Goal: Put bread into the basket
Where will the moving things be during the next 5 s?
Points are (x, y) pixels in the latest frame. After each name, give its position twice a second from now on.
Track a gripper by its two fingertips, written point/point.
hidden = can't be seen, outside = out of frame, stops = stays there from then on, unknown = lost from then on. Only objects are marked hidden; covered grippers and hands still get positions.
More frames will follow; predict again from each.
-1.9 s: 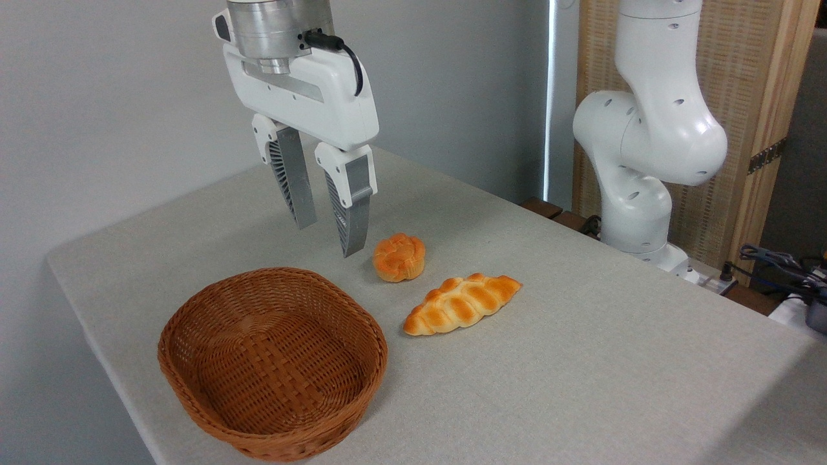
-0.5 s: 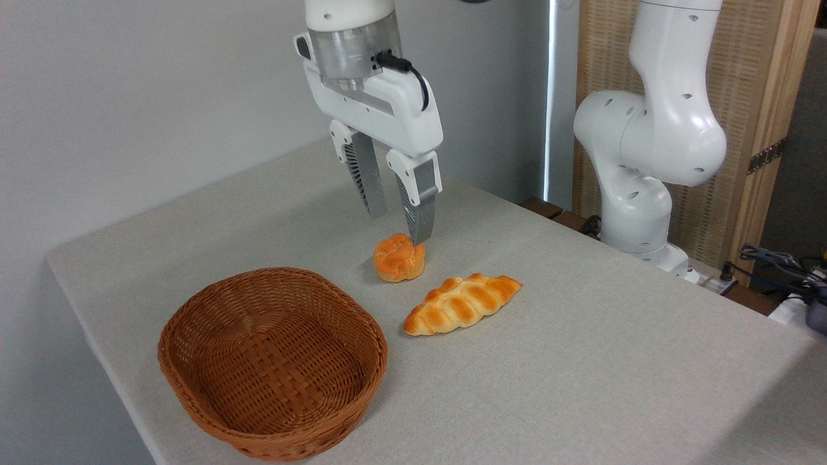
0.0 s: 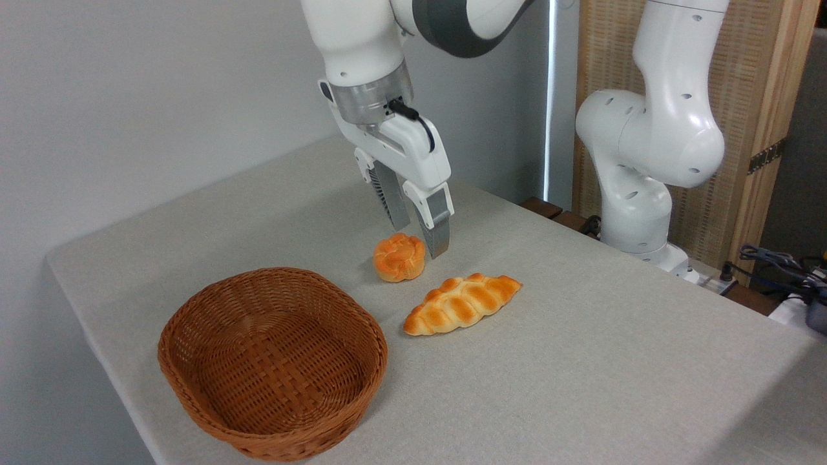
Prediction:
round orange bread roll: (399, 258) (399, 258) (399, 258) (399, 258) (399, 258) (399, 258) (399, 259) (399, 260) (416, 243) (326, 236) (260, 314)
robot gripper: (402, 227)/(439, 253) (398, 238)/(430, 262) (393, 240)/(423, 265) (390, 242)/(419, 267) (387, 246)/(417, 271) (387, 250)/(416, 274) (389, 252)/(414, 271) (394, 257)/(408, 266) (411, 238)/(423, 245) (324, 227)/(336, 239) (258, 304)/(269, 315)

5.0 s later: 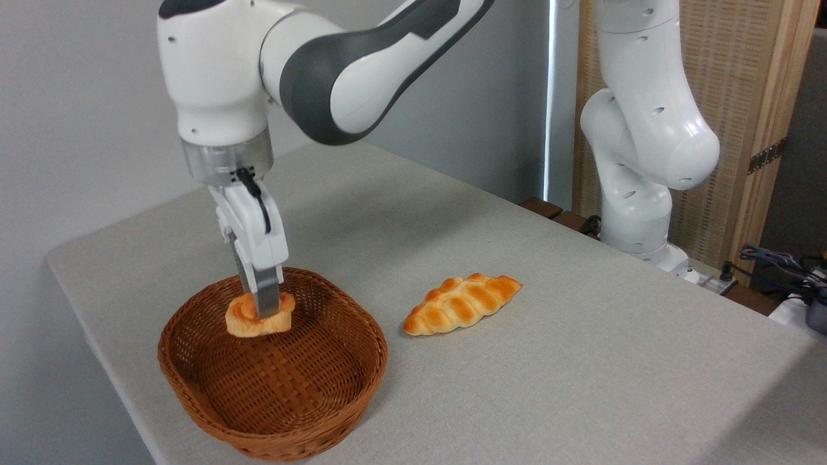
round orange bread roll: (260, 314) (246, 315) (248, 360) (249, 371) stops
robot gripper: (258, 304)/(269, 315) (244, 307)/(256, 319) (228, 294)/(253, 324) (229, 284)/(254, 319) (243, 270)/(264, 303) (249, 263)/(268, 296) (240, 257)/(266, 293) (232, 251)/(263, 290) (247, 258)/(284, 296) (274, 252)/(317, 287) (278, 247)/(320, 283)

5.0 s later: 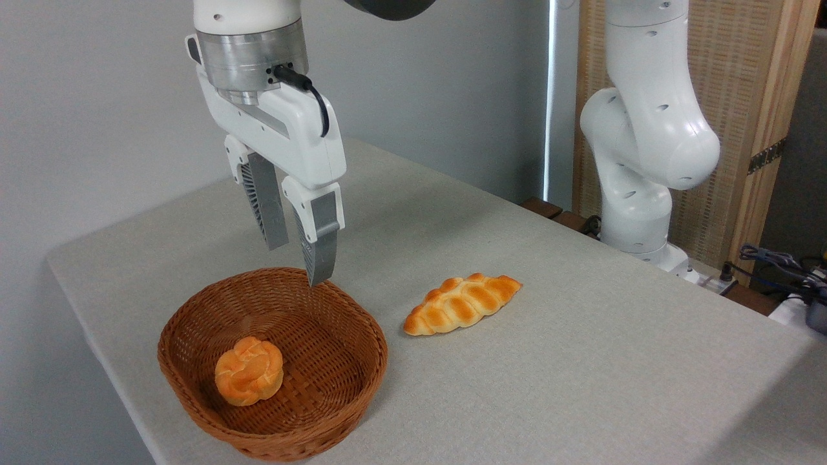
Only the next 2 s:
robot gripper: (278, 247)/(320, 283) (299, 225)/(343, 259) (308, 216)/(352, 249) stops

